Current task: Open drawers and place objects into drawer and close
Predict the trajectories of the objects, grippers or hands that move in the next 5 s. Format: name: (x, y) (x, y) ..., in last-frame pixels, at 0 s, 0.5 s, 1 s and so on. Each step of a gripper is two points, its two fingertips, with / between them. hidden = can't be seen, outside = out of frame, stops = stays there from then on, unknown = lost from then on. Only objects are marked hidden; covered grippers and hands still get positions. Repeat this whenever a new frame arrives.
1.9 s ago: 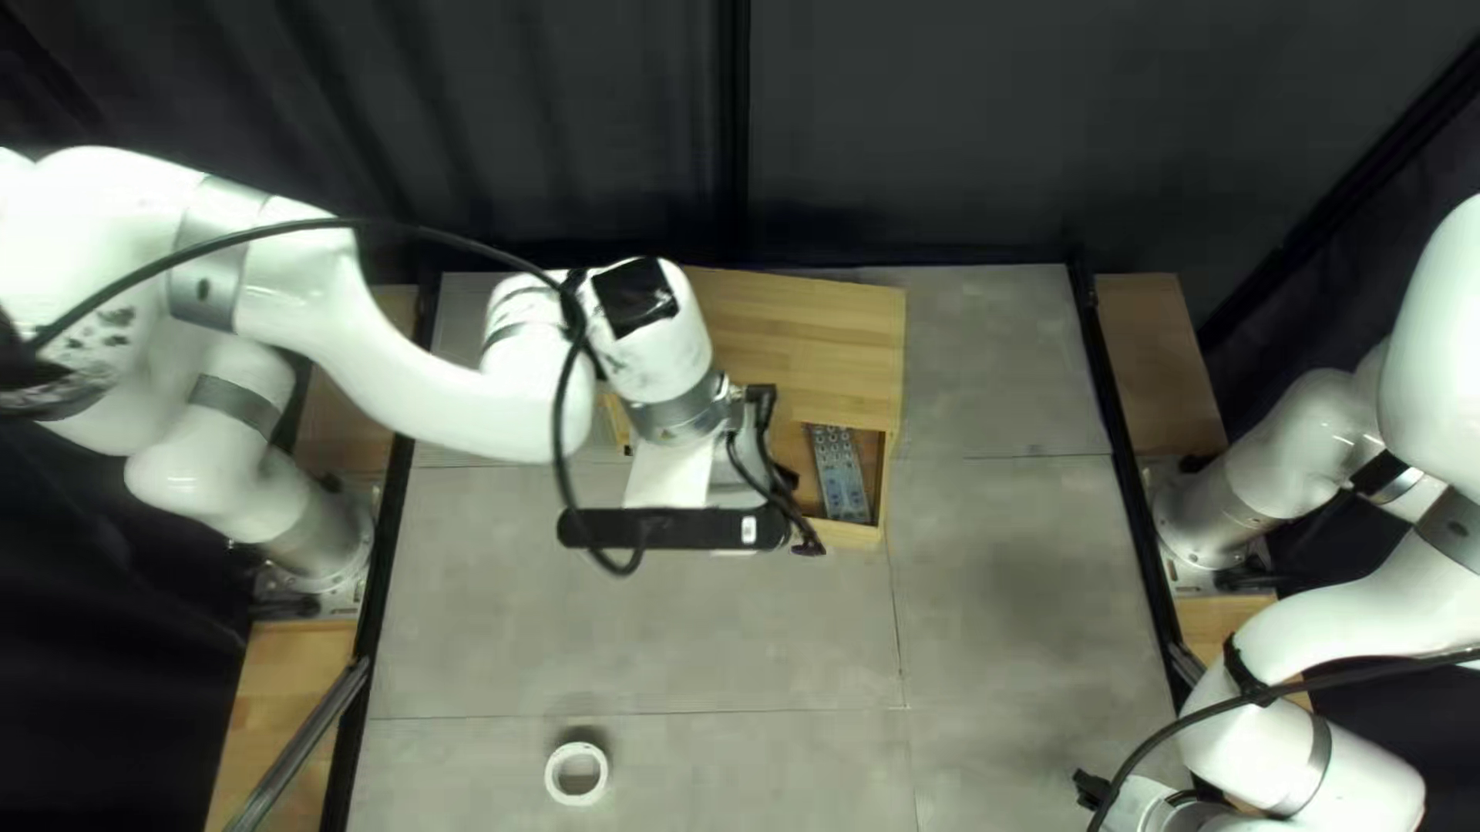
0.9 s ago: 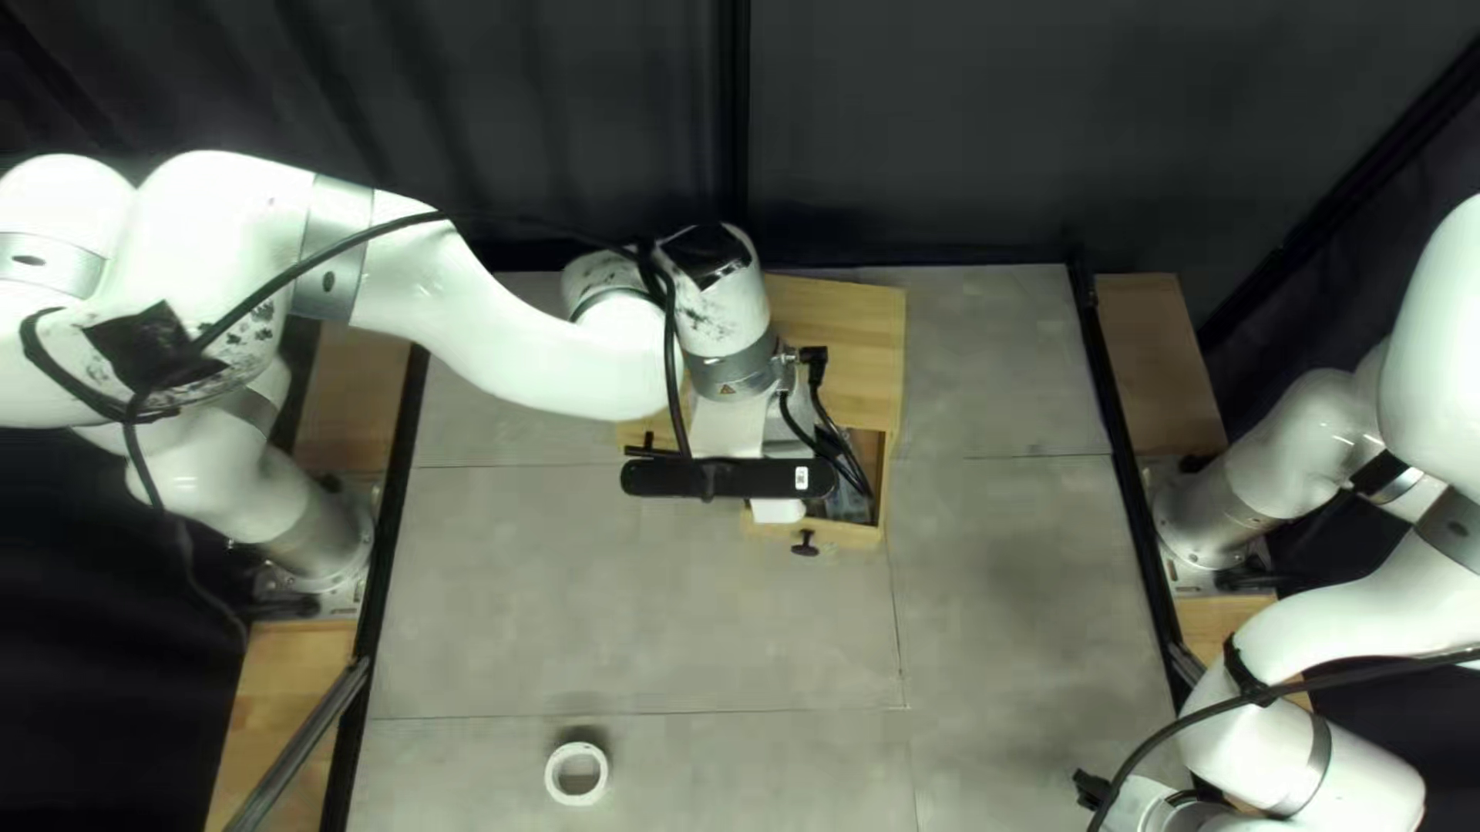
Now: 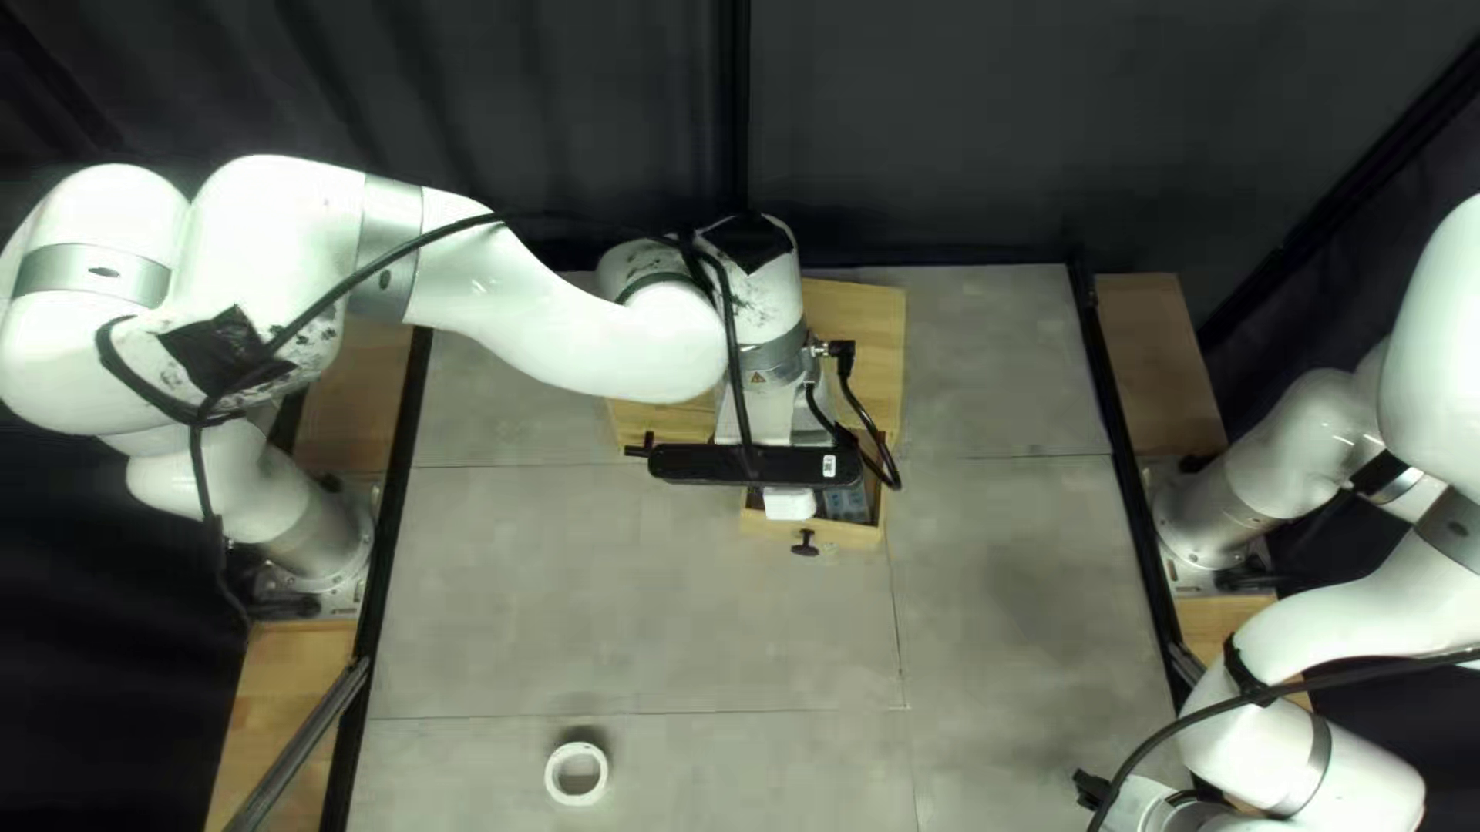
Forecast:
left gripper: (763, 488)/(814, 490) (763, 479)/(814, 481) (756, 478)/(825, 483) (730, 500)/(804, 507) (649, 633)/(723, 645) (574, 751)/(646, 768) (537, 780)/(611, 796) (525, 780)/(605, 790) (524, 775)/(615, 785) (535, 774)/(613, 782) (538, 777)/(605, 784)

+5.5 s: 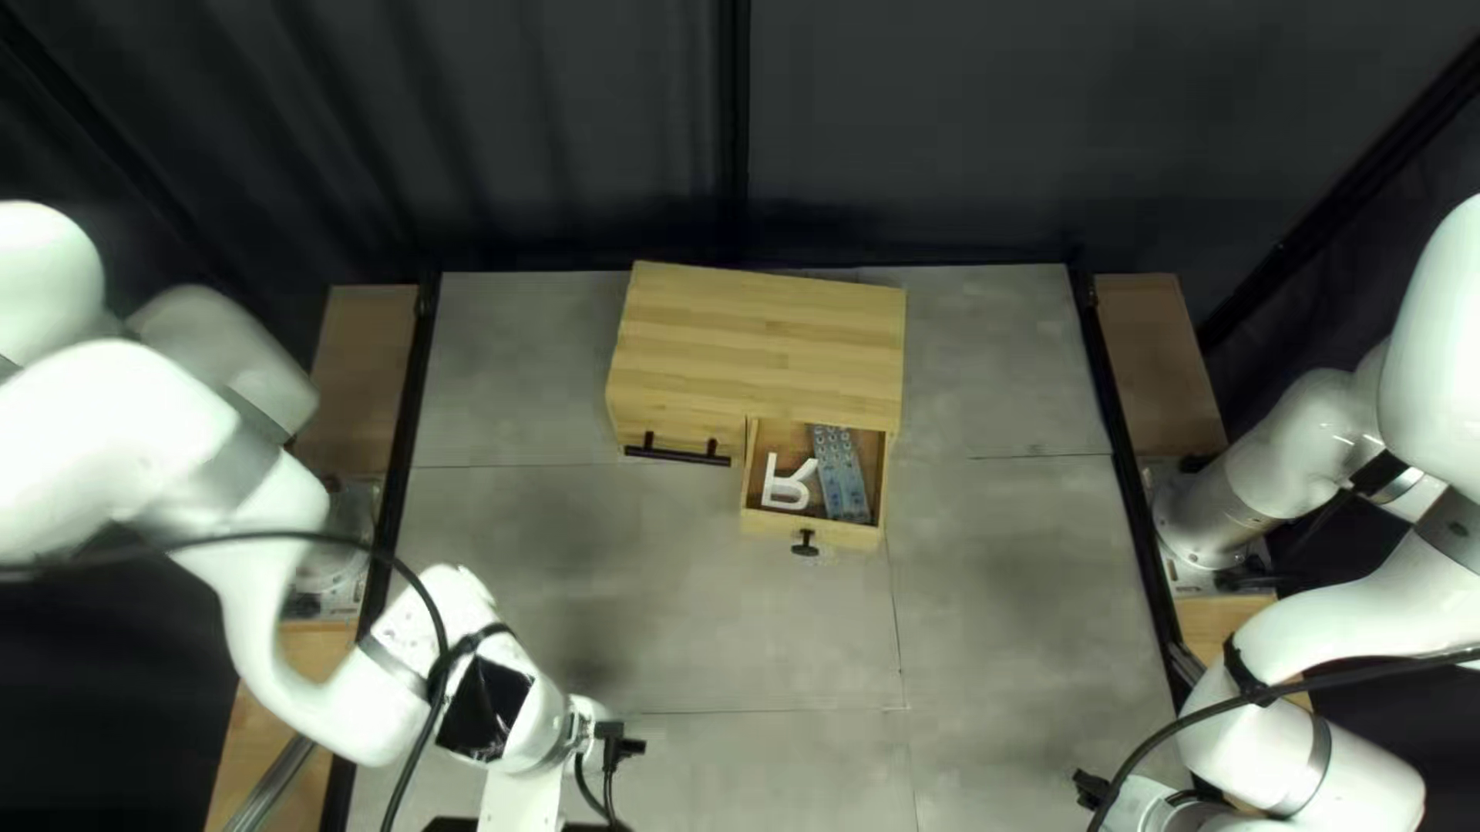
left gripper: (532, 781)/(597, 788) (593, 704)/(658, 708) (680, 626)/(745, 626) (725, 577)/(790, 574) (770, 528)/(835, 522) (793, 506)/(858, 499) (795, 504)/(860, 497) (788, 515)/(853, 510) (785, 517)/(850, 515) (785, 506)/(850, 505) (783, 500)/(847, 496)

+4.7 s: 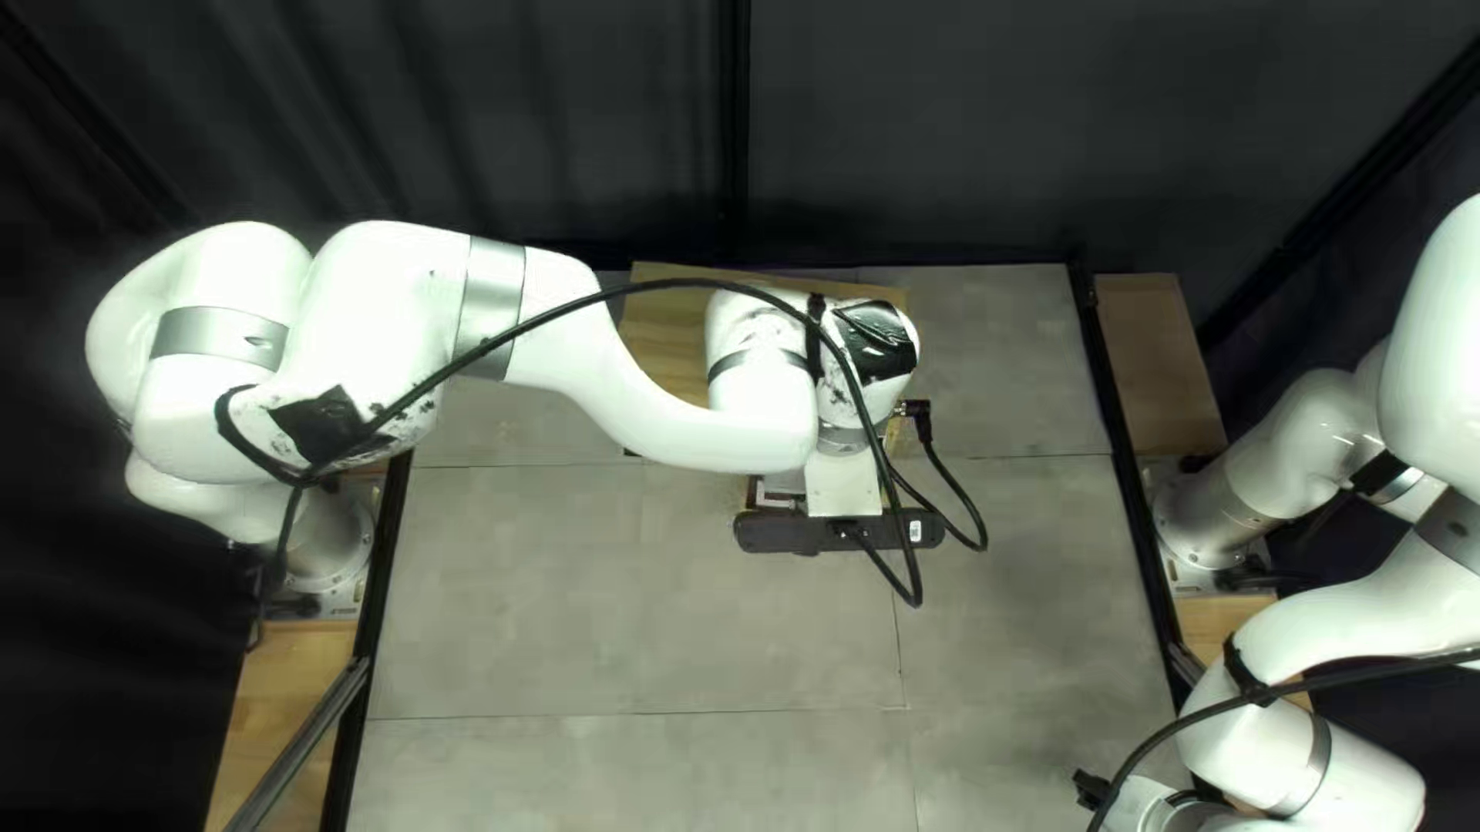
left gripper: (784, 502)/(849, 499) (781, 499)/(846, 495) (779, 498)/(844, 494) (776, 497)/(841, 493) (773, 497)/(837, 492) (771, 497)/(836, 492) (777, 496)/(841, 490) (755, 506)/(820, 498) (691, 556)/(755, 551) (621, 632)/(686, 634) (552, 708)/(617, 717)

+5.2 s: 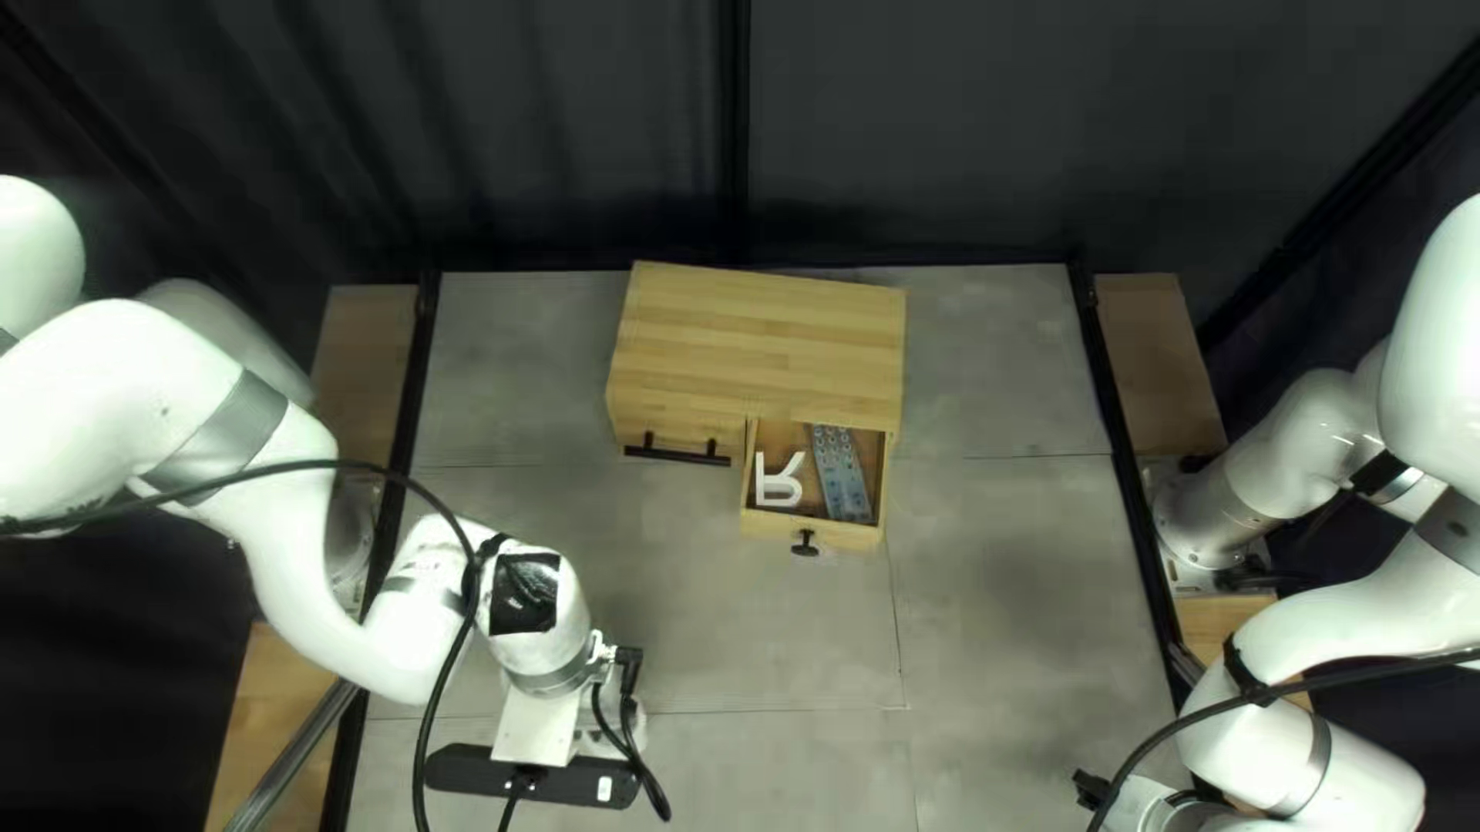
left gripper: (530, 733)/(594, 744) (522, 731)/(589, 735) (488, 723)/(600, 715) (495, 699)/(633, 663) (585, 650)/(695, 559) (666, 615)/(753, 486) (726, 601)/(796, 468) (764, 589)/(817, 456) (778, 580)/(818, 450) (778, 583)/(812, 455) (780, 591)/(808, 464)

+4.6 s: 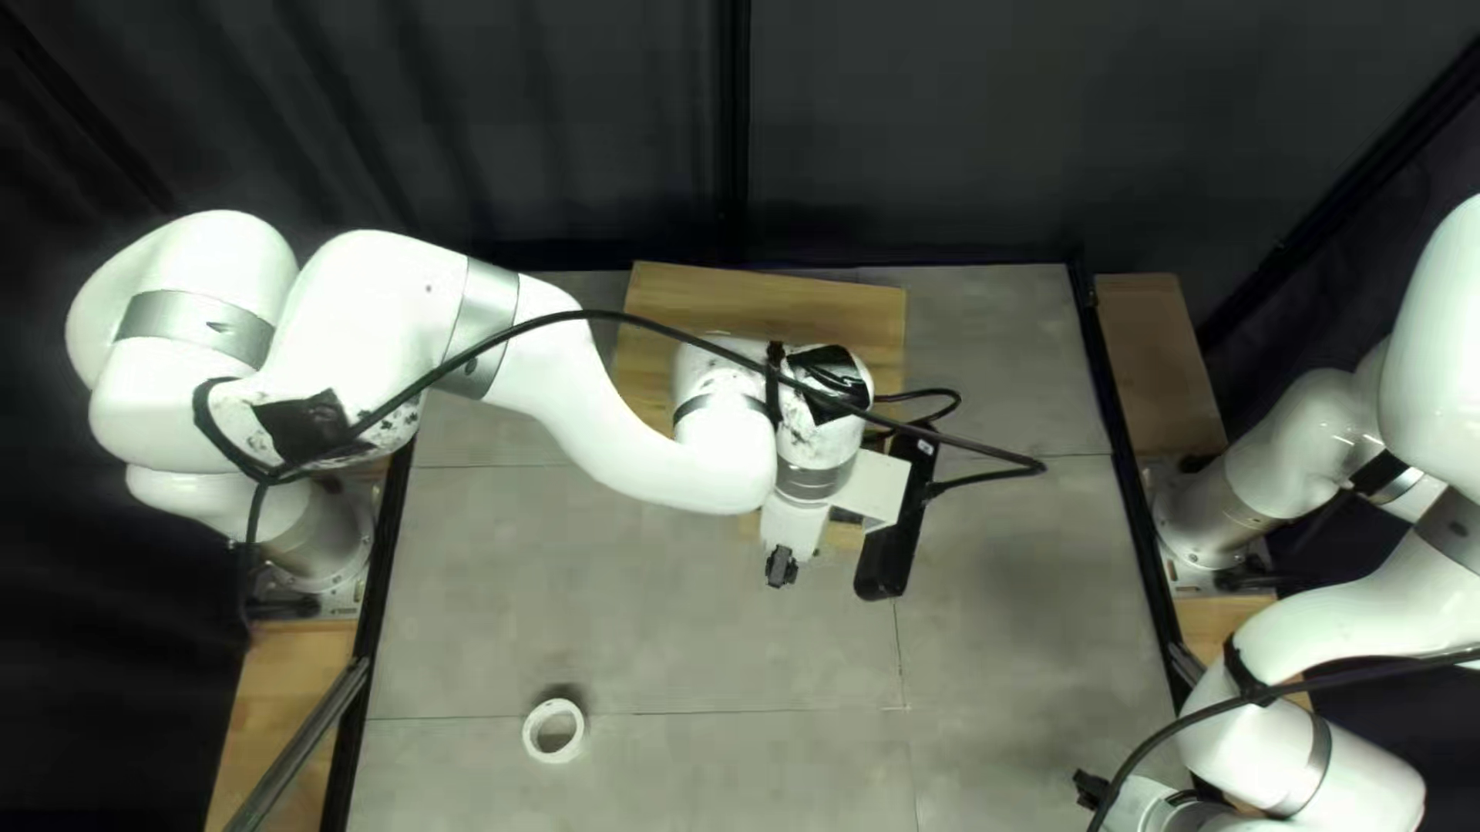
left gripper: (777, 585)/(809, 458) (781, 594)/(807, 466) (784, 599)/(809, 471) (785, 605)/(810, 478) (786, 611)/(811, 484) (786, 617)/(812, 490) (785, 624)/(812, 497) (783, 630)/(811, 503) stops

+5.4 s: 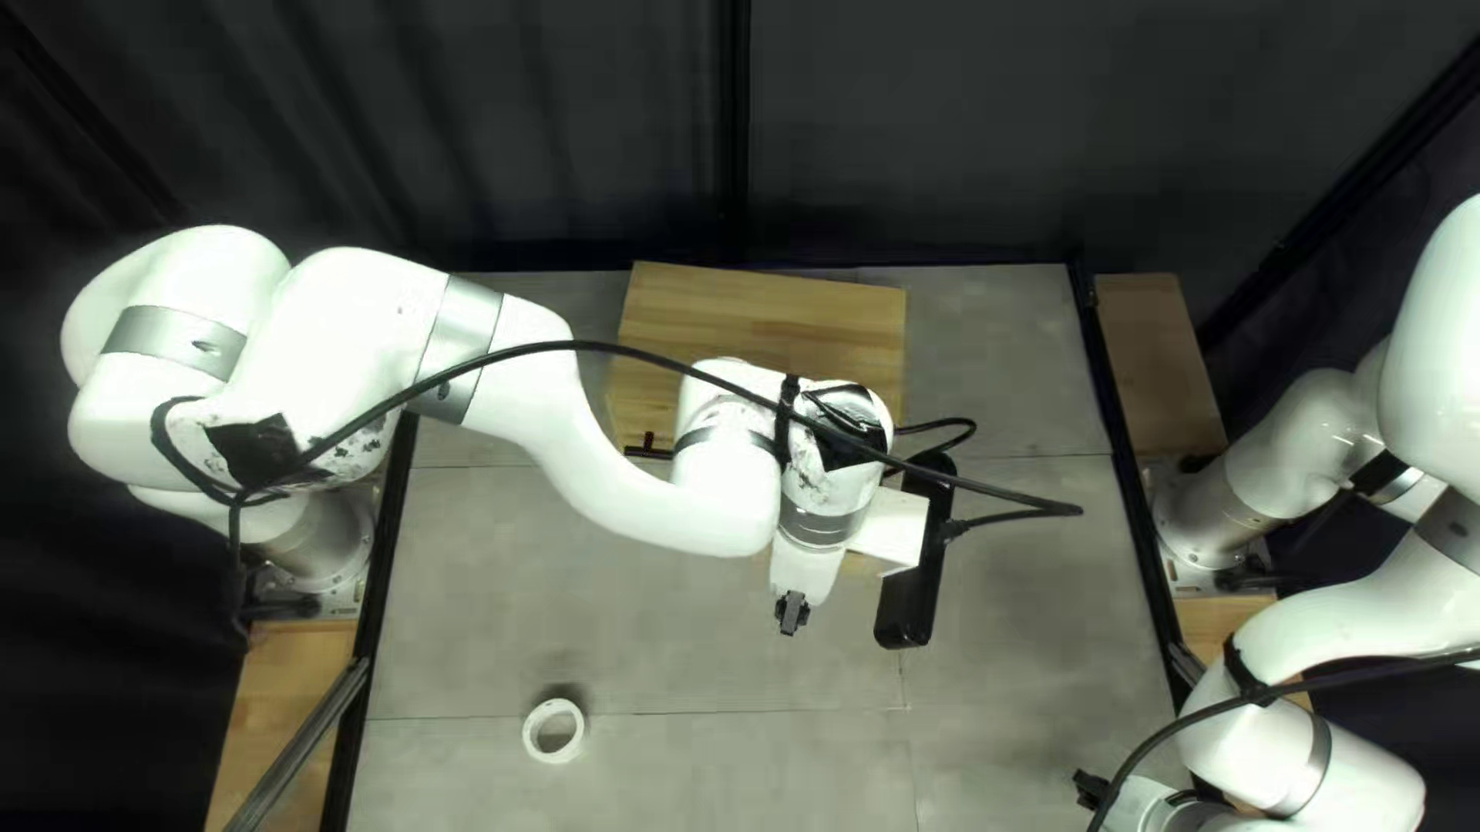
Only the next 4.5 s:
left gripper: (789, 633)/(814, 504) (791, 622)/(812, 495) (793, 626)/(814, 502) (792, 633)/(816, 506) (792, 640)/(817, 511) (790, 645)/(818, 515) (783, 646)/(816, 514) (765, 659)/(810, 523) (619, 731)/(715, 606) (554, 757)/(664, 636)

